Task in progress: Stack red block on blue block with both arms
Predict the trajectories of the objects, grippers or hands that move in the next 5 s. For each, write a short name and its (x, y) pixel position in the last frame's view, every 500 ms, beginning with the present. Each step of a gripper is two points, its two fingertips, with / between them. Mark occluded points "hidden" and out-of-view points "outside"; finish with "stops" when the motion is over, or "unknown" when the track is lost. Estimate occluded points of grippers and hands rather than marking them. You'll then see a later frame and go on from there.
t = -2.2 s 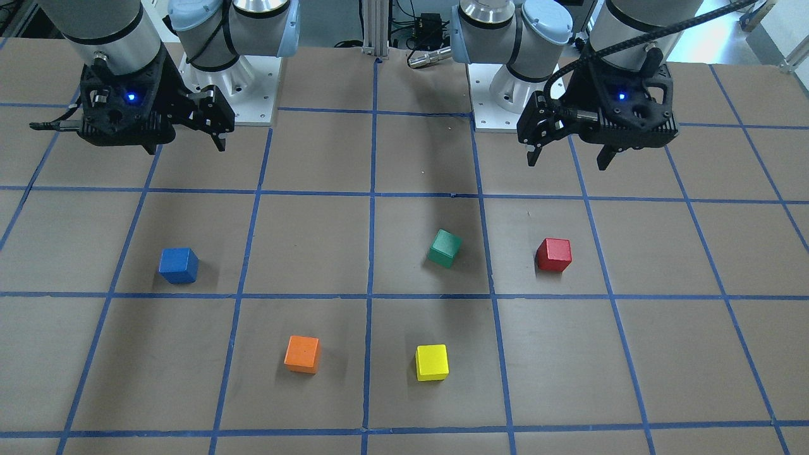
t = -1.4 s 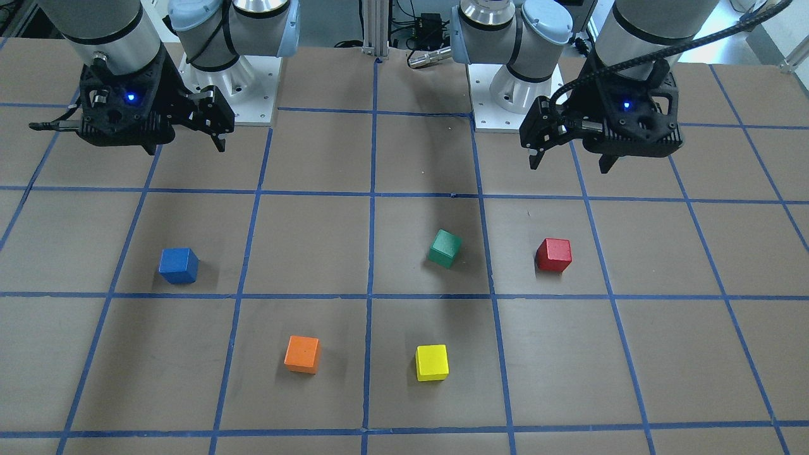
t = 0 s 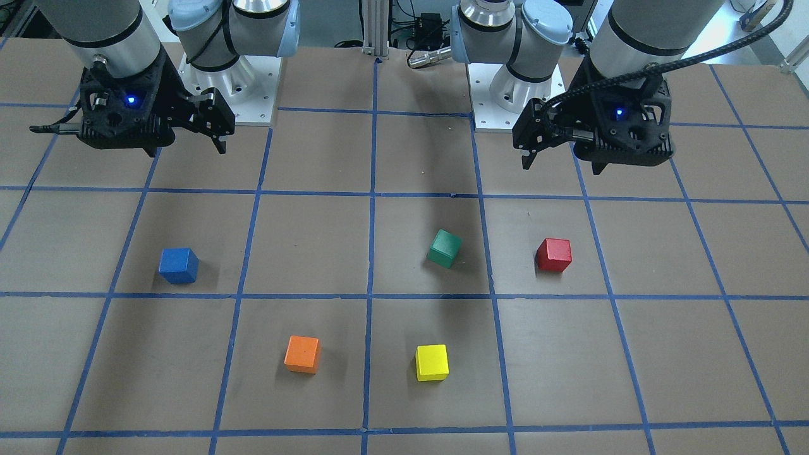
red block: (554, 254) (554, 254) (554, 254) (554, 254) (554, 254) (554, 254) (543, 258) (532, 262) (521, 266) (469, 278) (414, 289)
robot's left gripper: (592, 168)/(528, 164) (592, 164)/(529, 158) (603, 203)/(548, 195) (586, 235)/(539, 228) (585, 242)/(540, 234) (576, 255)/(534, 246) (571, 257)/(535, 250) (576, 261)/(551, 258) (541, 266)/(512, 264) (447, 283)/(417, 283) (397, 287)/(368, 289)

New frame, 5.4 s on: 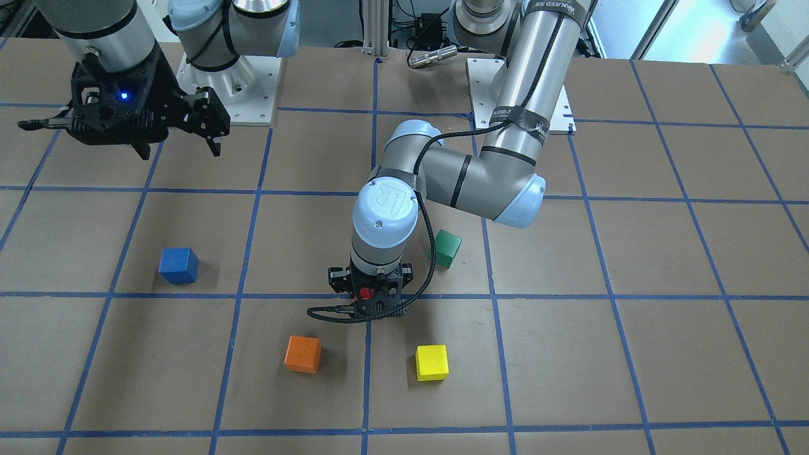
robot's left gripper: (381, 293)/(354, 295) (401, 293)/(359, 297) (487, 278)/(432, 277) (563, 214)/(503, 208) (584, 176)/(520, 169) (592, 172)/(527, 164) stops
robot's right gripper: (217, 153)/(152, 156) (216, 154)/(151, 157) (218, 156)/(153, 159) (237, 184)/(173, 189) (302, 233)/(243, 239) (348, 261)/(294, 267) (376, 278)/(326, 283) (385, 287)/(338, 291) (394, 290)/(349, 294) (394, 291)/(351, 294) (387, 295)/(360, 297)

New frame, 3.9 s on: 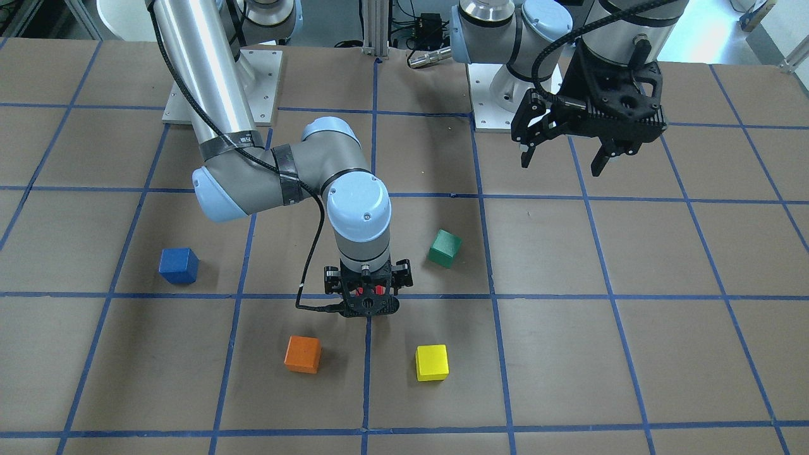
red block: (369, 298) (369, 298) (369, 298) (325, 288) (238, 266) (180, 258) (153, 261) (163, 256) stops
robot's right gripper: (392, 290)/(346, 294) (395, 291)/(350, 294) (387, 294)/(360, 296) (365, 287)/(334, 288) (262, 263)/(229, 261) (180, 248)/(148, 248) (172, 257)/(141, 258) (183, 251)/(154, 254) stops

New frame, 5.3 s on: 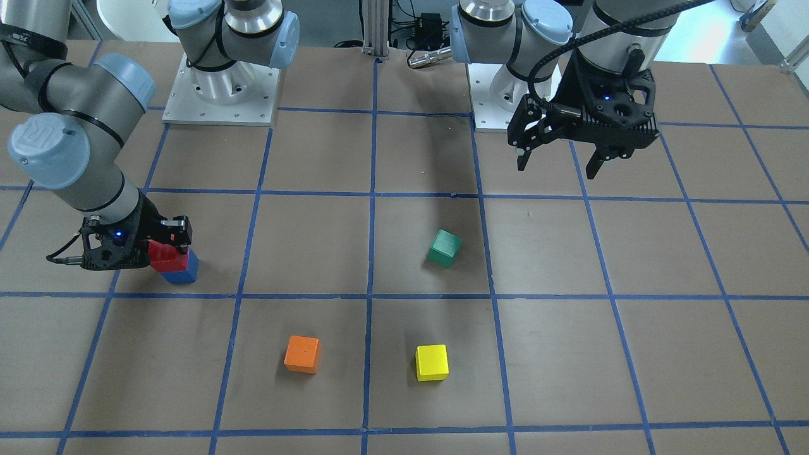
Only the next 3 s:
robot's right gripper: (184, 250)/(155, 252) (187, 246)/(137, 249) (170, 230)/(116, 232) (169, 185)/(107, 185) (219, 162)/(154, 161) (231, 154)/(167, 150) (230, 155)/(166, 151)

